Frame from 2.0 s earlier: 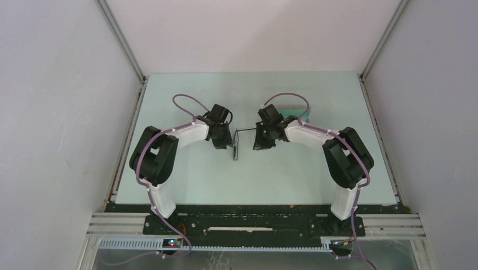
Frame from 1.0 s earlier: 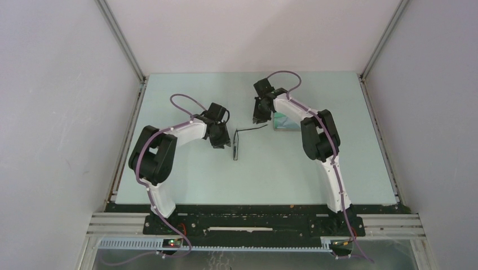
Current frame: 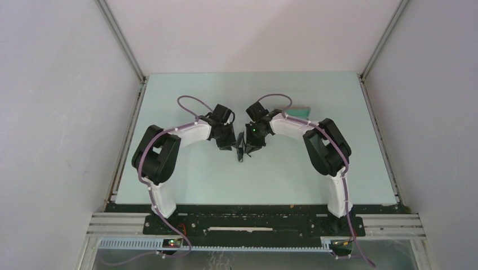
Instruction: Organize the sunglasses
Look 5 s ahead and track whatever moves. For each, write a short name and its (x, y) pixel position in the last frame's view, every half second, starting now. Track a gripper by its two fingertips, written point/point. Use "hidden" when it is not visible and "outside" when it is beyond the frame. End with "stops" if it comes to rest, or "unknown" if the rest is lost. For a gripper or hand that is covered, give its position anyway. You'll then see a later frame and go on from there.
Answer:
dark sunglasses: (241, 147) (242, 148) (243, 148) (249, 149) (248, 149) (246, 148) (245, 148) (244, 149) (257, 147) (280, 137) (291, 123)
robot's left gripper: (232, 149)/(237, 148) (234, 149)/(239, 148) (234, 150)/(239, 148) (238, 151)/(243, 150) (224, 152)/(229, 151) (217, 156)/(222, 154) (217, 160)/(222, 158) (216, 161)/(221, 160) (214, 161)/(219, 159) (211, 156)/(217, 154) (208, 157)/(214, 156)
robot's right gripper: (247, 151)/(249, 151) (247, 149)/(250, 150) (253, 145)/(259, 147) (244, 143)/(254, 148) (244, 146)/(253, 151) (241, 146)/(248, 149) (242, 147)/(247, 149) (242, 147)/(244, 148) (254, 146)/(256, 147) (286, 134)/(287, 136) (292, 120)/(292, 122)

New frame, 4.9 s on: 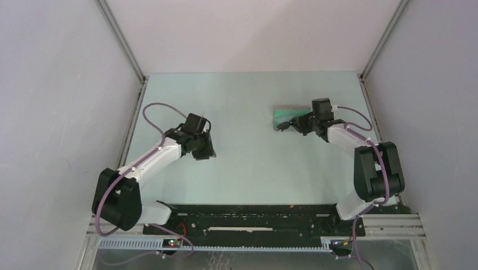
robot's right gripper: (291, 121)/(292, 124) (293, 120)/(294, 123) (292, 118)/(292, 120) (292, 118)/(292, 120) (293, 116)/(294, 124) (294, 116)/(296, 123) (302, 119)/(302, 119) (295, 123)/(295, 123) (287, 127)/(287, 127) (286, 126)/(286, 126) (292, 115)/(294, 116)

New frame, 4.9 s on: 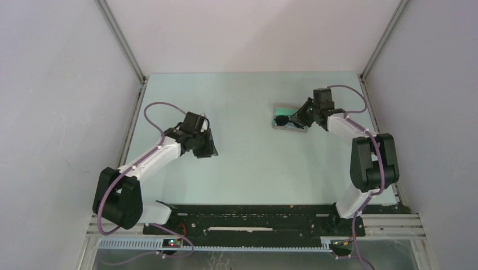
dark sunglasses: (290, 122) (290, 122) (290, 122) (289, 122) (283, 124) (280, 122) stops
glasses case with green lining: (291, 118) (291, 118) (291, 118) (290, 118) (285, 121) (282, 121) stops
robot's left gripper: (212, 155)/(217, 154) (217, 156)/(223, 155) (222, 155)/(228, 154) (223, 156)/(229, 155) (225, 155)/(230, 154) (226, 152)/(232, 151) (227, 146)/(233, 145) (238, 137)/(244, 135) (250, 126)/(256, 125) (253, 118)/(259, 116) (257, 122)/(263, 120)
robot's right gripper: (292, 118)/(292, 118) (303, 94)/(307, 97) (309, 102)/(314, 106) (308, 113)/(313, 118) (300, 126)/(304, 130) (298, 138)/(303, 142) (308, 129)/(313, 133) (300, 124)/(306, 128) (298, 118)/(304, 122) (292, 114)/(297, 118) (290, 112)/(294, 115)

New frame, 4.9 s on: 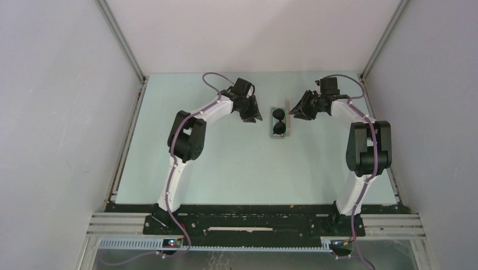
glasses case with green lining: (280, 121) (280, 121) (280, 121) (280, 121) (280, 121) (279, 121) (277, 122) (274, 124) (267, 125) (258, 128) (258, 128)
robot's left gripper: (257, 122)/(262, 120) (264, 124)/(269, 122) (268, 124)/(273, 122) (269, 124)/(271, 123) (272, 123)/(272, 123) (272, 123)/(272, 123) (272, 123)/(272, 123) (264, 125)/(266, 124) (259, 122)/(261, 122) (249, 134)/(251, 133) (228, 120)/(232, 121)
robot's right gripper: (291, 113)/(294, 116) (289, 113)/(292, 115) (289, 113)/(290, 114) (288, 113)/(289, 114) (288, 113)/(288, 114) (282, 114)/(282, 114) (277, 120)/(277, 121) (275, 122)/(275, 122) (278, 127)/(278, 128) (278, 123)/(280, 124) (300, 117)/(308, 119)

